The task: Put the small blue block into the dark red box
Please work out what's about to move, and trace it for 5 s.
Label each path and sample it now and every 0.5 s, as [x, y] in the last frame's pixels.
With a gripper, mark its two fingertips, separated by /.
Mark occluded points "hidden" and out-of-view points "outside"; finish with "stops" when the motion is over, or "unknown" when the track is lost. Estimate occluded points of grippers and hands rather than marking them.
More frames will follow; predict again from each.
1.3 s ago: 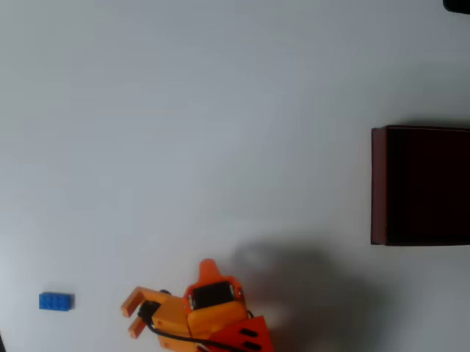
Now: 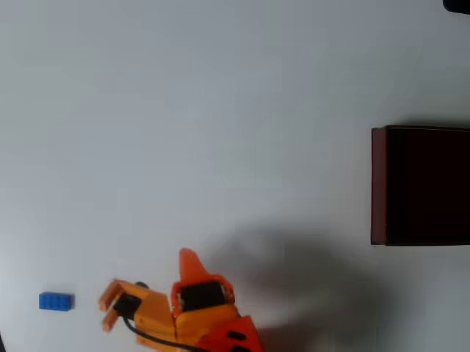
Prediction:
small blue block: [56, 301] [56, 301] [56, 301] [56, 301] [56, 301] [56, 301] [56, 301] [56, 301] [54, 307] [64, 312] [114, 287]
orange robot gripper: [185, 249]/[188, 255] [145, 272]/[145, 281] [117, 290]/[114, 306] [90, 304]/[86, 325] [72, 297]/[69, 321] [55, 291]/[54, 318] [51, 287]/[51, 316] [42, 283]/[48, 314] [46, 298]/[47, 315] [56, 303]/[55, 320] [113, 276]/[113, 294]

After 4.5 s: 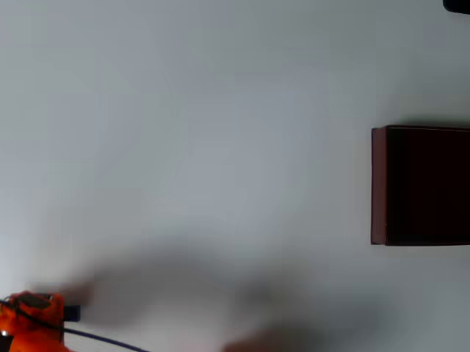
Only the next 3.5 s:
small blue block: [64, 312] [114, 287] [283, 219] [422, 186] [424, 190] [427, 193] stops
orange robot gripper: [56, 303]/[55, 320] [113, 276]/[113, 294] [291, 210]/[279, 227] [430, 180]/[416, 194] [373, 189]/[363, 200] [317, 198]/[310, 206] [238, 231]/[237, 237] [183, 260]/[185, 265]

